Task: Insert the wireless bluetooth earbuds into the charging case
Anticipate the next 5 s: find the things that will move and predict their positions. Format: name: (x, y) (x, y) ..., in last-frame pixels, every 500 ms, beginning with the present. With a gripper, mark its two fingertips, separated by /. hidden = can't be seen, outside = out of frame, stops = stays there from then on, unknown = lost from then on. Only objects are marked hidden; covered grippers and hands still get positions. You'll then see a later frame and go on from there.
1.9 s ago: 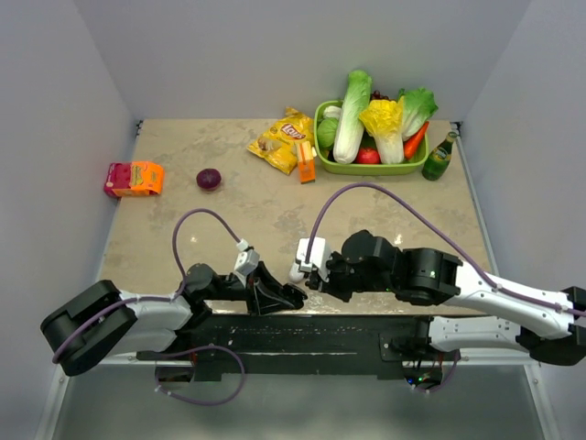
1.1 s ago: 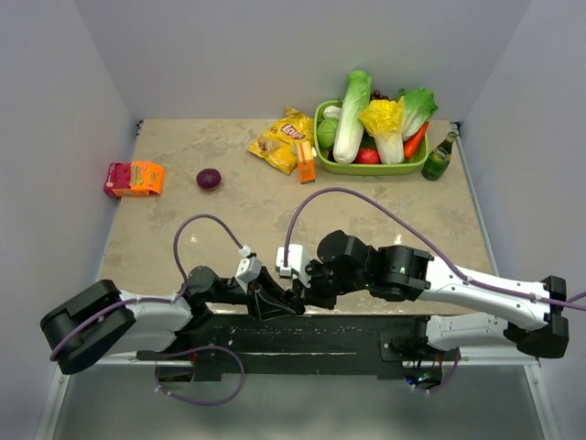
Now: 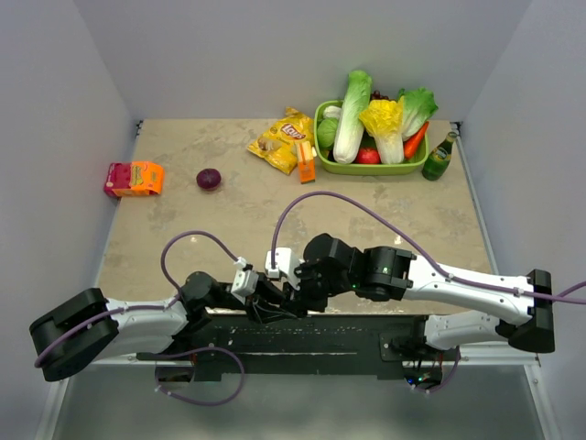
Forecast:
black charging case: (294, 305) (296, 300) (291, 284) (285, 279) (288, 277) (293, 281) (295, 284) (295, 285) (294, 285) (290, 281) (287, 278)
robot's left gripper: (299, 305)/(298, 315) (300, 298)/(299, 308) (295, 282)/(295, 292) (288, 277)/(289, 287) (291, 275)/(293, 284) (297, 279)/(298, 288) (300, 285)/(300, 293) (300, 287)/(300, 295) (299, 286)/(300, 295) (292, 280)/(292, 290) (291, 279)/(291, 289)
robot's right gripper: (290, 305)/(290, 304) (291, 307)/(295, 288) (320, 247)/(336, 234) (309, 273)/(321, 265) (310, 259)/(317, 251) (305, 276)/(305, 276) (303, 289)/(303, 289) (303, 285)/(303, 285) (307, 280)/(307, 280) (318, 257)/(325, 254) (309, 270)/(320, 265)

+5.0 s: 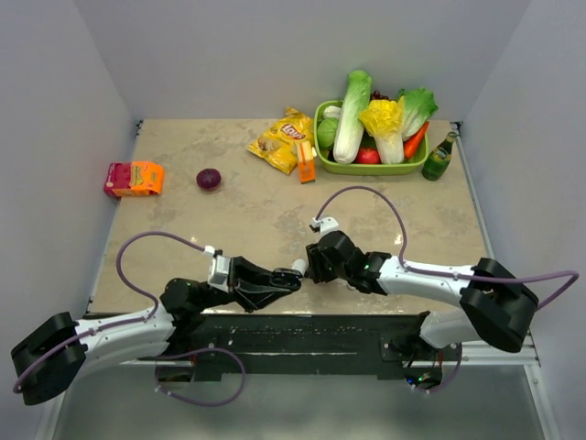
black charging case: (287, 278) (287, 278) (288, 278) (291, 278) (291, 278) (291, 278) (291, 276) (293, 266) (300, 255) (305, 246) (309, 239)
black earbud: (309, 275) hidden hidden hidden hidden hidden (314, 272) (327, 236) (336, 223) hidden hidden
robot's left gripper: (291, 279)/(291, 289) (292, 279)/(292, 289) (293, 279)/(293, 288) (294, 279)/(295, 288) (294, 279)/(295, 288) (294, 279)/(295, 288) (294, 279)/(295, 288) (295, 269)/(298, 276) (304, 256)/(307, 263) (310, 237)/(313, 244) (314, 237)/(316, 242)
robot's right gripper: (309, 270)/(319, 265) (309, 270)/(320, 265) (309, 271)/(315, 269) (307, 274)/(314, 270) (305, 274)/(307, 273) (310, 278)/(310, 278) (317, 273)/(317, 273) (336, 227)/(336, 227) (339, 219)/(339, 219) (341, 215)/(341, 215) (332, 218)/(332, 218)

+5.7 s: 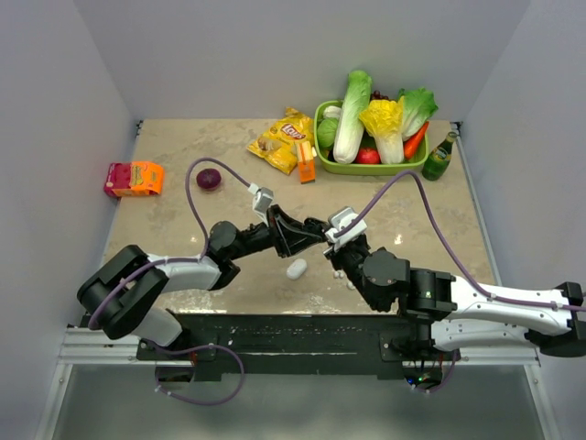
robot's right gripper: (323, 224)/(323, 224) (323, 224)/(323, 224) (323, 225)/(323, 225) (324, 224)/(324, 224) (325, 224)/(325, 224) (324, 223)/(324, 223) (321, 226)/(322, 225) (318, 229)/(330, 222) (330, 226)/(353, 215) (322, 230)/(346, 218) (322, 229)/(344, 219)

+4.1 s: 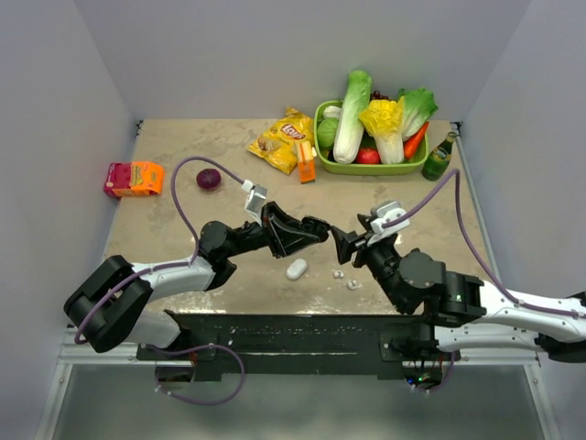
black charging case: (316, 227) (315, 229) (315, 231) (314, 231) (313, 233) (312, 245) (311, 252) (309, 251) (302, 241) (275, 222) (274, 222)
robot's left gripper: (318, 231)/(319, 237) (317, 234)/(318, 240) (316, 234)/(317, 240) (316, 234)/(316, 240) (316, 234)/(316, 240) (315, 250)/(314, 257) (314, 255)/(313, 262) (314, 255)/(313, 263) (303, 240)/(305, 245) (278, 221)/(283, 220) (276, 225)/(281, 223)
robot's right gripper: (331, 226)/(355, 214) (322, 230)/(346, 218) (322, 229)/(344, 218) (321, 231)/(341, 220) (328, 224)/(352, 213) (325, 222)/(349, 212) (315, 233)/(337, 221) (308, 240)/(327, 227) (328, 227)/(353, 219) (318, 242)/(342, 232) (315, 246)/(339, 236)

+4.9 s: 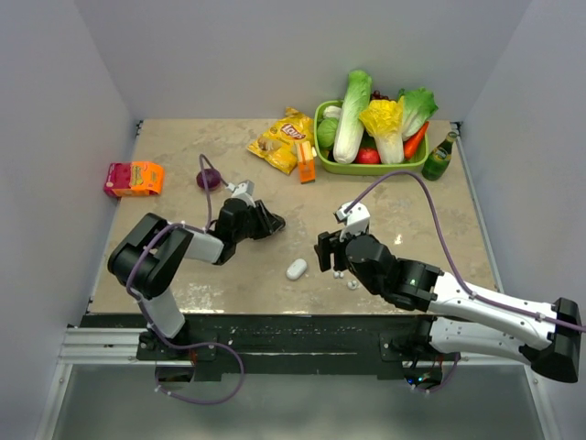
white charging case: (297, 269) (297, 269) (297, 269) (297, 269) (297, 269) hidden hidden hidden (306, 260) (308, 260) (311, 257)
robot's left gripper: (276, 224)/(282, 222) (262, 223)/(278, 218) (233, 224)/(256, 214) (251, 265)/(272, 260) (257, 272)/(261, 271) (262, 269)/(264, 269) (262, 268)/(266, 268) (262, 267)/(272, 266) (269, 261)/(280, 261) (296, 267)/(296, 267) (311, 265)/(311, 265)
robot's right gripper: (316, 245)/(339, 236) (316, 245)/(340, 235) (316, 247)/(346, 237) (312, 263)/(332, 254) (313, 277)/(313, 277) (293, 285)/(293, 285) (283, 279)/(283, 279) (298, 274)/(298, 274) (309, 260)/(317, 257) (321, 259)/(326, 258) (325, 258)/(330, 256)

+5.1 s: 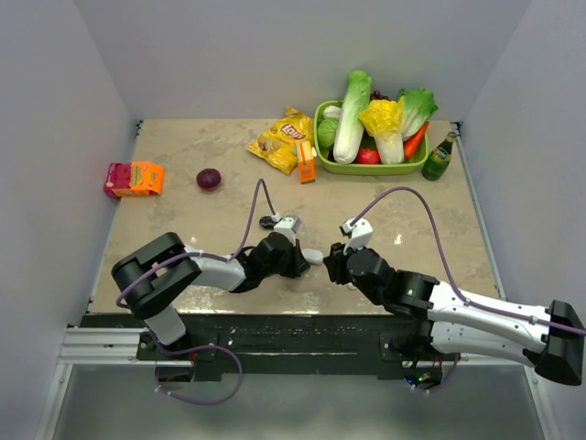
white charging case: (312, 257) (314, 257) hidden hidden hidden hidden hidden hidden (287, 274) (292, 279) (295, 278)
robot's left gripper: (309, 265)/(309, 265) (279, 249)/(307, 254) (293, 245)/(321, 253) (294, 250)/(323, 259) (297, 252)/(326, 260) (297, 252)/(324, 258) (299, 253)/(322, 258) (294, 256)/(316, 262) (291, 243)/(309, 259) (293, 269)/(303, 294) (296, 258)/(306, 285)
robot's right gripper: (325, 258)/(333, 255) (322, 256)/(342, 249) (328, 252)/(348, 245) (330, 251)/(351, 244) (331, 253)/(353, 245) (335, 255)/(356, 248) (336, 256)/(357, 249) (334, 253)/(356, 246) (314, 235)/(340, 225) (297, 255)/(321, 240) (291, 270)/(310, 254)

